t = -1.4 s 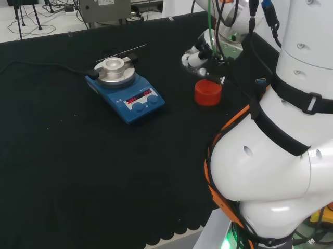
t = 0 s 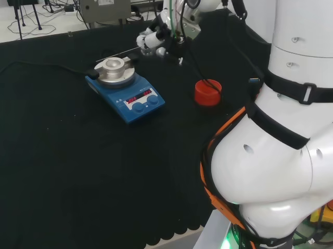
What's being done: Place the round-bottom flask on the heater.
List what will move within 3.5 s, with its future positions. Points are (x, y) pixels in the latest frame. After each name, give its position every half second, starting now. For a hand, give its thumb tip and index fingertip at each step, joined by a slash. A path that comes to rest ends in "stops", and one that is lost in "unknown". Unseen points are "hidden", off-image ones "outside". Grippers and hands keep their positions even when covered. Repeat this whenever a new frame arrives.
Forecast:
clear glass round-bottom flask: (146, 47) (131, 46) (118, 48) (113, 51) (112, 55) (111, 58) stops
robot hand: (148, 42)/(140, 40) (134, 40)/(125, 39) (121, 41)/(113, 40) (116, 44)/(107, 44) (114, 48)/(105, 48) (113, 51)/(105, 51) (115, 53)/(107, 52) (115, 54)/(111, 45)

